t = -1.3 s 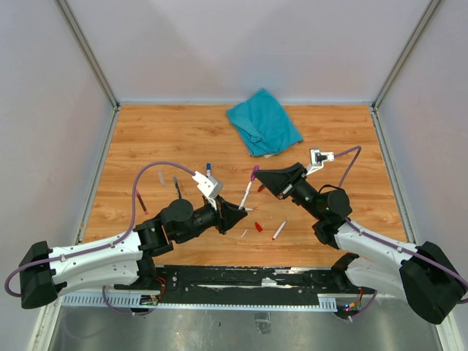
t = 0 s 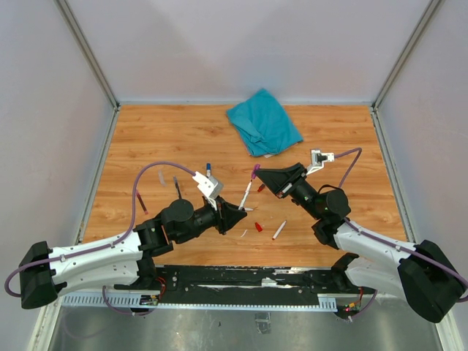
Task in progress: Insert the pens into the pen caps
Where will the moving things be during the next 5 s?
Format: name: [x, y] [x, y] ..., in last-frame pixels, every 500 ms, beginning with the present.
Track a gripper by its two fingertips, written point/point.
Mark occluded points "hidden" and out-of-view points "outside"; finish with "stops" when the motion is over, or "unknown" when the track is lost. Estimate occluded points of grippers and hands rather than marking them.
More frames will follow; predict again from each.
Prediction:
purple pen cap: [255, 172] [254, 173] [254, 175] [253, 177] [250, 182] stops
robot's right gripper: [256, 169]/[256, 169] [256, 169]/[256, 169] [254, 173]/[254, 173] [253, 176]/[254, 176] [249, 182]/[249, 181] [251, 190]/[253, 186] [267, 183]/[277, 178] [253, 180]/[265, 172] [243, 177]/[251, 169] [242, 175]/[246, 170] [243, 175]/[244, 173]

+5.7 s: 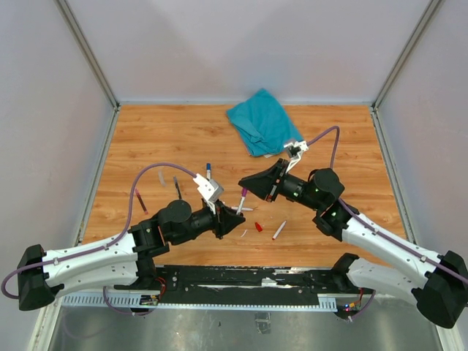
white marker pen: [242, 202] [240, 208] [238, 213] [238, 211] [229, 198] hidden hidden hidden hidden [219, 186] [219, 186]
purple pen cap: [244, 190] [242, 197] [241, 202] [241, 201] [231, 186] hidden hidden hidden hidden hidden hidden
robot's left gripper: [243, 215]/[245, 216] [241, 220]/[243, 222] [240, 225]/[241, 226] [242, 221]/[243, 222] [231, 213]/[233, 214] [224, 197]/[226, 197] [217, 193]/[220, 193] [216, 192]/[218, 192] [216, 192]/[220, 192] [216, 191]/[219, 191] [216, 183]/[223, 182]
robot's right gripper: [239, 183]/[240, 182] [237, 190]/[238, 189] [235, 197]/[237, 195] [236, 199]/[240, 194] [254, 196]/[271, 184] [268, 206]/[290, 196] [273, 211]/[296, 202] stops

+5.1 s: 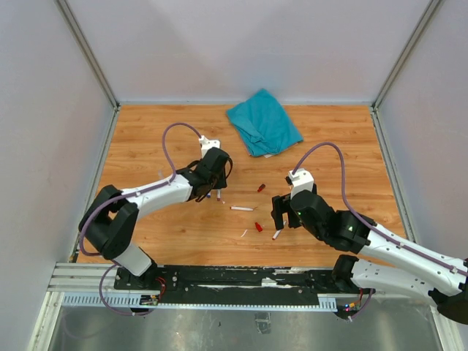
thin red pen: hidden [141, 202] [141, 202] hidden hidden hidden hidden hidden [141, 202] [141, 202] [154, 201]
robot's left gripper: [216, 180]/[223, 179] [203, 174]/[211, 173] [181, 191]/[189, 189] [171, 193]/[179, 189] [151, 197]/[163, 186] [141, 202]/[153, 190] [135, 204]/[145, 194] [136, 205]/[144, 197] [138, 205]/[144, 200] [139, 203]/[141, 202] [144, 199]/[145, 198]

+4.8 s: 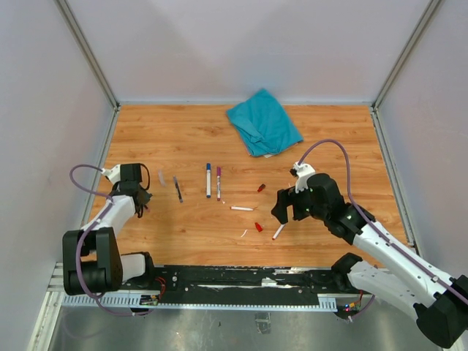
thin red pen: [141, 202] [174, 199] [206, 197] [229, 196] [232, 197] [235, 199] [236, 199] [236, 199] [236, 200] [222, 186] [182, 167]
robot's left gripper: [141, 202]/[142, 201] [167, 192]/[169, 191] [213, 198]/[215, 198] [230, 199]/[231, 200] [233, 202]/[234, 203] [234, 203]/[235, 204] [234, 204]/[237, 205] [233, 204]/[239, 206] [237, 206]/[237, 207] [224, 197]/[225, 197] [188, 171]/[189, 171]
robot's right gripper: [272, 211]/[292, 202] [273, 213]/[293, 205] [265, 201]/[283, 197] [252, 192]/[261, 193] [240, 194]/[246, 195] [234, 198]/[239, 198] [232, 197]/[233, 197] [232, 197]/[232, 197] [232, 197]/[232, 197] [235, 193]/[243, 191] [243, 193]/[256, 189]

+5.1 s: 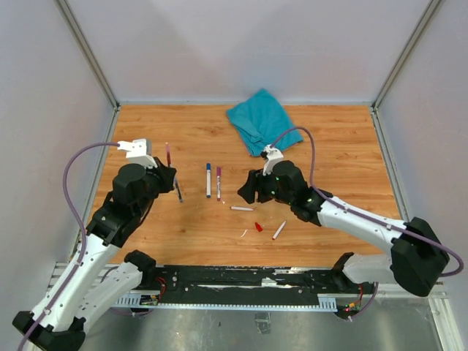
thin red pen: [170, 162] [147, 162] [139, 166] [130, 170] stops
robot's left gripper: [174, 169]/[175, 169] [153, 169]/[153, 168] [136, 175]/[137, 175] stops
robot's right gripper: [238, 192]/[251, 188] [199, 185]/[212, 180] [168, 177]/[181, 172] [154, 181]/[166, 174] [159, 183]/[169, 176] [159, 188]/[166, 182] [163, 184]/[165, 182] [169, 205]/[171, 203] [201, 221]/[203, 219] [236, 238]/[239, 236] [240, 244]/[245, 241]

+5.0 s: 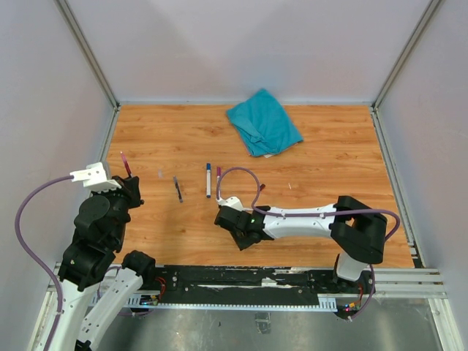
thin red pen: [128, 170] [128, 170] [128, 170] [142, 168] [163, 168] [201, 180] [223, 192] [231, 201] [236, 205] stops
clear pen cap: hidden hidden hidden hidden hidden hidden hidden [257, 189] [253, 185] [245, 182] [242, 181]
robot's left gripper: [135, 176]/[135, 176] [134, 176]/[135, 176] [134, 176]/[135, 176] [139, 176]/[140, 175] [167, 173]/[168, 173] [206, 190]/[206, 190] [230, 206]/[230, 206] [236, 214]/[237, 214] [239, 214]/[239, 214] stops
robot's right gripper: [241, 244]/[245, 241] [240, 244]/[245, 241] [239, 244]/[244, 240] [242, 242]/[244, 241] [251, 227]/[254, 226] [254, 213]/[256, 212] [254, 203]/[256, 202] [256, 191]/[258, 191] [252, 183]/[254, 182] [242, 180]/[243, 180] [241, 181]/[242, 181]

